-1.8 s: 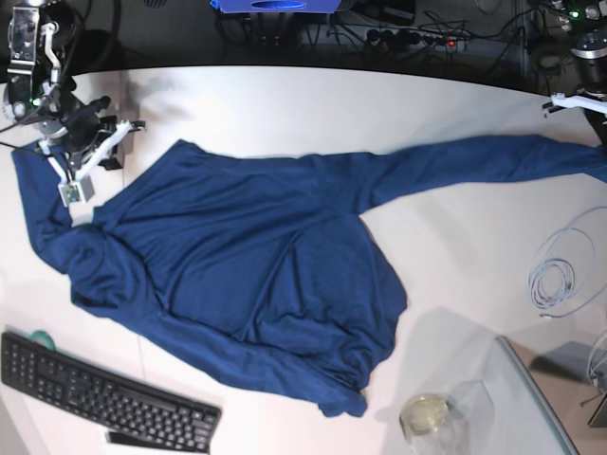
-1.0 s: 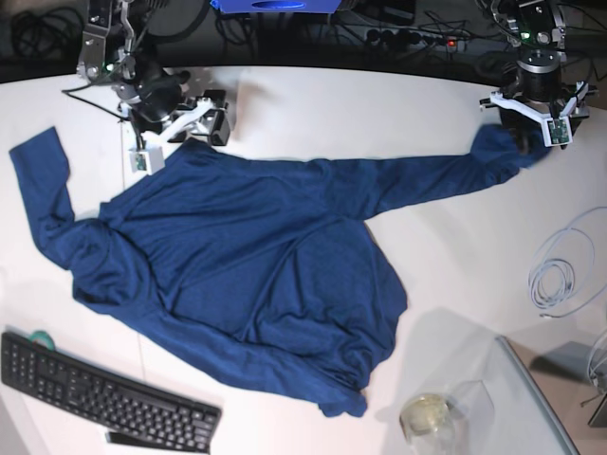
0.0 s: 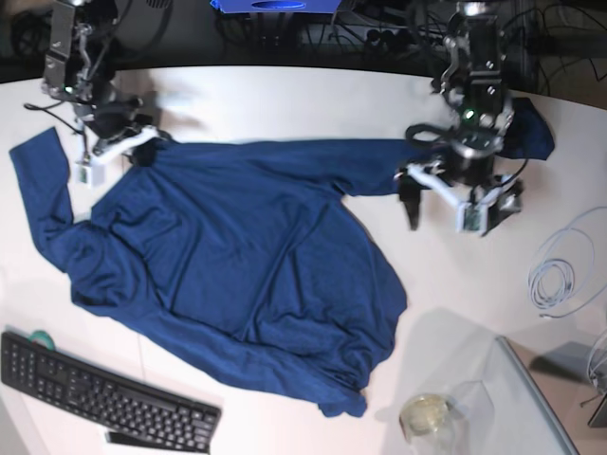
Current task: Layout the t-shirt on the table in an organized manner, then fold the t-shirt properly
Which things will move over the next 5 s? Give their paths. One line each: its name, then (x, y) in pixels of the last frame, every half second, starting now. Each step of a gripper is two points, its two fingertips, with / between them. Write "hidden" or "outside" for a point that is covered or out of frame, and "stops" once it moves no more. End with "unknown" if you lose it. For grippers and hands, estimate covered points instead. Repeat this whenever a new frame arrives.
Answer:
blue long-sleeved t-shirt: (250, 250) (252, 241) (256, 229) (262, 217) (261, 215) stops
robot's left gripper: (480, 230)/(418, 226) (419, 273)/(364, 278) (406, 260)/(404, 260) (443, 208)/(442, 209) (508, 202)/(445, 214) (441, 215)/(407, 223) (454, 304)/(451, 305) (371, 300)/(368, 300) (372, 293)/(327, 290) (402, 252)/(356, 254) (429, 244)/(409, 251)
robot's right gripper: (140, 161)/(138, 160) (98, 150)/(96, 150) (86, 151)/(84, 151) (83, 157)/(80, 157) (82, 157)/(80, 156) (81, 155)/(79, 155) (80, 170)/(78, 170) (69, 204)/(66, 203) (71, 193)/(68, 193) (71, 190)/(68, 189) (71, 188)/(69, 187)

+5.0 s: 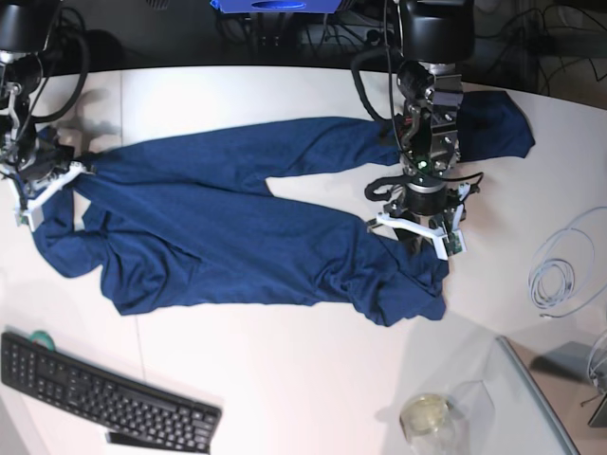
robot's left gripper: (429, 244)/(409, 251) (421, 264)/(376, 276) (419, 283)/(388, 293) (415, 275)/(386, 284) (409, 281)/(380, 290) (403, 288)/(390, 292) (408, 291)/(408, 291) (440, 275)/(439, 276) (496, 224)/(495, 224) (507, 193)/(506, 193) (477, 237)/(476, 237)
robot's right gripper: (71, 188)/(69, 187) (71, 188)/(69, 187) (71, 188)/(69, 187) (71, 188)/(69, 187) (71, 188)/(69, 187) (71, 189)/(69, 188) (66, 192)/(59, 190) (64, 179)/(33, 164) (89, 179)/(67, 168) (75, 154)/(74, 154) (68, 188)/(68, 188)

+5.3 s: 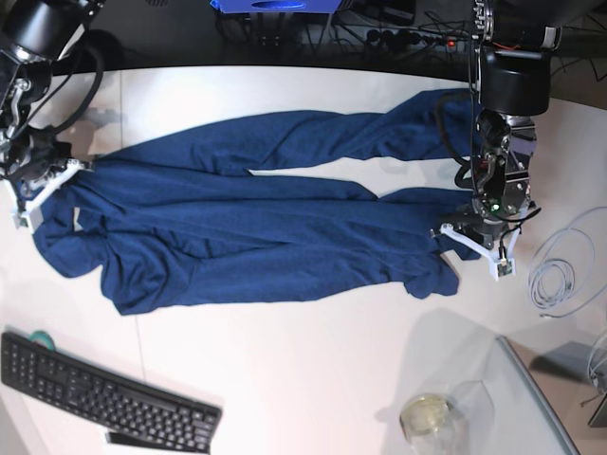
blue long-sleeved t-shirt: (263, 208) (265, 208) (265, 208) (265, 208) (265, 207) (266, 207) (266, 207) (266, 207) (266, 207) (259, 227) (253, 247)
robot's left gripper: (475, 239)/(474, 239) (521, 243)/(490, 255) (533, 182)/(505, 192) (516, 198)/(490, 211) (494, 214)/(493, 215) (510, 220)/(508, 221) (509, 218)/(508, 219) (510, 218)/(509, 219) (512, 218)/(511, 219) (550, 194)/(549, 195) (523, 277)/(522, 277)
robot's right gripper: (70, 184)/(69, 184) (70, 182)/(69, 182) (72, 183)/(71, 182) (87, 186)/(86, 186) (86, 185)/(85, 185) (98, 158)/(67, 150) (110, 195)/(81, 184) (98, 190)/(71, 176) (95, 180)/(91, 178) (76, 151)/(74, 151) (65, 224)/(64, 223)

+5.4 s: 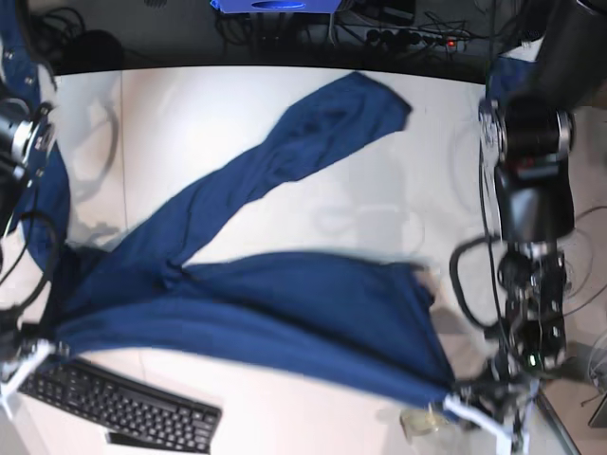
blue long-sleeved t-shirt: (249, 264) (251, 297) (251, 316) (246, 273) (247, 276) (245, 292) (243, 292) (242, 292) (240, 289) (241, 283) (257, 288)
robot's left gripper: (470, 415)/(468, 416) outside (474, 270)/(473, 271) (474, 215)/(473, 215) (496, 224)/(495, 224) (485, 290)/(483, 291) (475, 283)/(474, 284) (471, 269)/(470, 269) (475, 270)/(474, 271) (485, 286)/(484, 286) (487, 287)/(485, 288)
robot's right gripper: (49, 358)/(48, 358) outside (96, 254)/(94, 255) (71, 192)/(69, 192) (63, 185)/(61, 185) (78, 276)/(77, 275) (93, 227)/(57, 230) (110, 219)/(78, 216) (94, 196)/(92, 196) (101, 207)/(99, 208) (185, 325)/(183, 325)

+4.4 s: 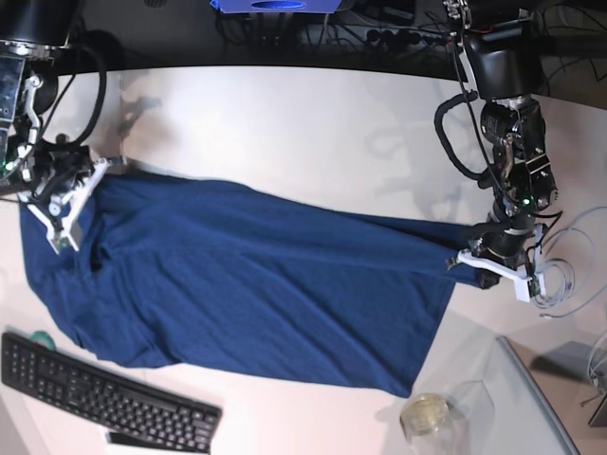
blue long-sleeved t-shirt: (238, 282) (254, 287) (270, 293) (251, 290) (250, 284) (263, 278) (271, 273) (273, 272) (275, 270) stops
robot's left gripper: (483, 282)/(482, 283) (486, 285)/(485, 286) (489, 272)/(488, 273) (495, 267)/(494, 268) (513, 262)/(512, 262) (521, 269)/(520, 270) (515, 247)/(514, 247) (513, 239)/(512, 240) stops
robot's right gripper: (95, 189)/(94, 189) (170, 308)/(168, 308) (155, 307)/(125, 311) (163, 241)/(142, 240) (129, 211)/(128, 211) (126, 201)/(125, 201) (262, 306)/(246, 310) (248, 230)/(218, 249) (235, 237)/(211, 262) (219, 240)/(218, 241) (286, 281)/(285, 282)

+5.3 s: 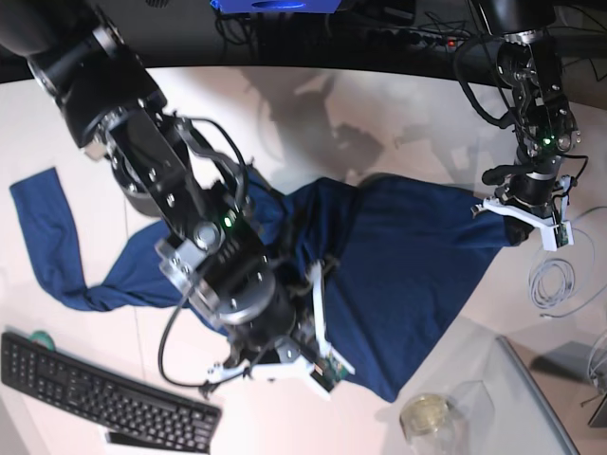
blue long-sleeved t-shirt: (284, 267) (288, 271) (288, 271) (288, 271) (288, 271) (288, 271) (288, 271) (296, 269) (306, 267) stops
robot's left gripper: (513, 239)/(512, 240) (513, 235)/(512, 236) (514, 233)/(513, 234) (514, 226)/(513, 227) (515, 226)/(514, 227) (516, 226)/(515, 226) (513, 226)/(512, 226) (513, 218)/(512, 218) (564, 239)/(563, 239) (569, 237)/(567, 238) (554, 220)/(553, 220)
robot's right gripper: (308, 368)/(307, 370) (356, 323)/(330, 354) (322, 276)/(298, 304) (319, 274)/(296, 302) (304, 281)/(294, 293) (338, 330)/(337, 331) (386, 404)/(385, 405) (327, 383)/(286, 403) (300, 221)/(261, 232) (251, 216)/(244, 218) (109, 200)/(100, 200)

